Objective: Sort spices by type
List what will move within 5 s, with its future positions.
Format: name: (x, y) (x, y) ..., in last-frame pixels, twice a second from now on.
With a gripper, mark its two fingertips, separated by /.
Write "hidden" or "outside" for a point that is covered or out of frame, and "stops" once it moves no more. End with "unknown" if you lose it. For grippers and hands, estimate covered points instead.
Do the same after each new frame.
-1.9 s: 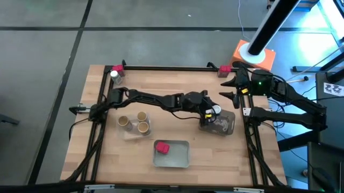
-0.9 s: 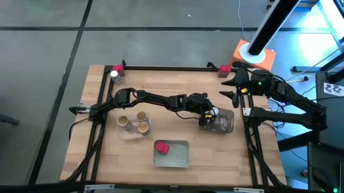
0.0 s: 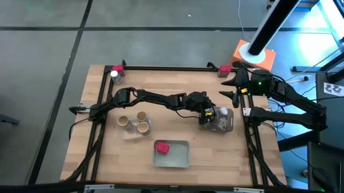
robot's left gripper: (215, 107)/(215, 115) (215, 105)/(216, 114) (210, 99)/(211, 109) (189, 94)/(191, 104) (175, 87)/(179, 95) (170, 84)/(174, 92) (151, 73)/(157, 79) (134, 62)/(141, 67) (120, 55)/(128, 59) (113, 63)/(121, 68) (111, 70)/(118, 76)
robot's right gripper: (219, 92)/(221, 84) (220, 92)/(222, 85) (220, 92)/(222, 84) (210, 88)/(212, 80) (196, 86)/(199, 78) (192, 84)/(194, 77) stops

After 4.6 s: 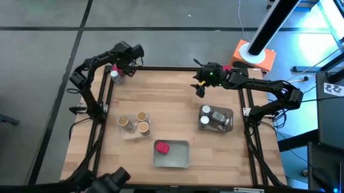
white-capped spice jar: (116, 78) (116, 78) (116, 78) (117, 78) (121, 79) (124, 80) (126, 81) (126, 82) (124, 81) (123, 81) hidden
robot's left gripper: (113, 64)/(120, 70) (111, 71)/(118, 76) (110, 74)/(117, 79) (112, 75)/(119, 80) (120, 75)/(126, 81) (121, 73)/(128, 78) (121, 75)/(127, 80) (122, 73)/(129, 78) (126, 75)/(132, 81) (122, 79)/(123, 87) (127, 80)/(126, 87)

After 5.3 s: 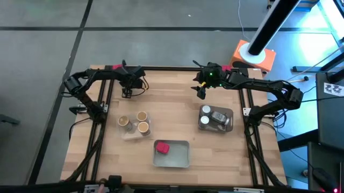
white-capped spice jar: hidden hidden hidden (122, 84) (123, 84) (123, 84) (123, 84) hidden hidden (135, 85) (137, 83)
robot's left gripper: (130, 82)/(128, 89) (131, 84)/(131, 86) (132, 86)/(132, 86) (140, 79)/(140, 80) (124, 79)/(131, 82) (121, 82)/(127, 84) (125, 84)/(132, 86) (137, 87)/(142, 92) (134, 82)/(140, 84) (129, 87)/(136, 89) (133, 78)/(138, 82)

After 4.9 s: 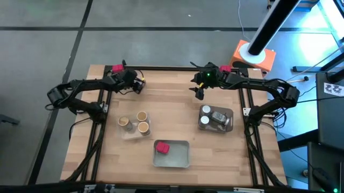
white-capped spice jar: (137, 83) (139, 82) (140, 82) (142, 81) (145, 81) (151, 80) (167, 78) (172, 80) (173, 82) stops
robot's left gripper: (132, 79)/(138, 83) (137, 74)/(141, 79) (139, 76)/(141, 83) (139, 79)/(140, 87) (142, 82)/(142, 87) (154, 73)/(155, 79) (171, 75)/(172, 81) (175, 76)/(176, 83) (176, 78)/(177, 85) (176, 77)/(177, 85) (169, 74)/(172, 84)
robot's right gripper: (189, 88)/(191, 81) (189, 89)/(191, 82) (189, 89)/(191, 82) (190, 89)/(191, 82) (189, 89)/(191, 82) (187, 88)/(188, 81) (178, 90)/(177, 81) (171, 91)/(172, 78) (170, 90)/(170, 80) (170, 88)/(170, 81) (171, 88)/(172, 80)

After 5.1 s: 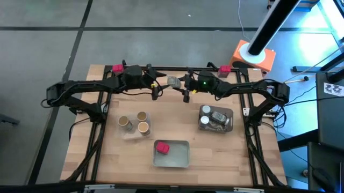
white-capped spice jar: (175, 83) (176, 86) (176, 93) (177, 96) (179, 98) (179, 99) (180, 99) (180, 99) (179, 99) (179, 99) (178, 96)
robot's left gripper: (167, 75)/(169, 84) (163, 79)/(166, 88) (158, 84)/(161, 93) (158, 84)/(161, 92) (159, 83)/(161, 92) (159, 83)/(162, 92) (162, 80)/(165, 89) (173, 82)/(176, 91) (181, 90)/(182, 98) (180, 94)/(180, 102) (180, 94)/(180, 99)
robot's right gripper: (172, 88)/(174, 81) (178, 90)/(178, 83) (179, 97)/(179, 90) (181, 102)/(181, 96) (181, 103)/(181, 96) (183, 102)/(183, 94) (188, 104)/(188, 94) (199, 95)/(201, 84) (202, 93)/(205, 83) stops

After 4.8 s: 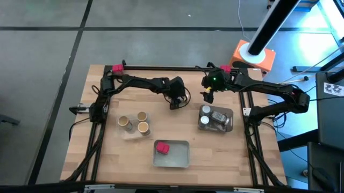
white-capped spice jar: (179, 99) (176, 91) (175, 89) (175, 89) (178, 89) (186, 92) (194, 94) (206, 108) (214, 117) (213, 121) (212, 123)
robot's left gripper: (181, 96)/(181, 101) (178, 90)/(178, 96) (175, 87)/(176, 93) (177, 87)/(178, 93) (177, 86)/(178, 93) (176, 84)/(177, 95) (169, 87)/(170, 97) stops
robot's right gripper: (200, 93)/(203, 82) (198, 96)/(200, 86) (185, 94)/(185, 83) (178, 93)/(177, 81) (175, 91)/(174, 83) (176, 91)/(175, 84) (191, 97)/(190, 89) (207, 108)/(207, 101) (212, 121)/(211, 114) (209, 124)/(210, 118) (208, 126)/(209, 120)

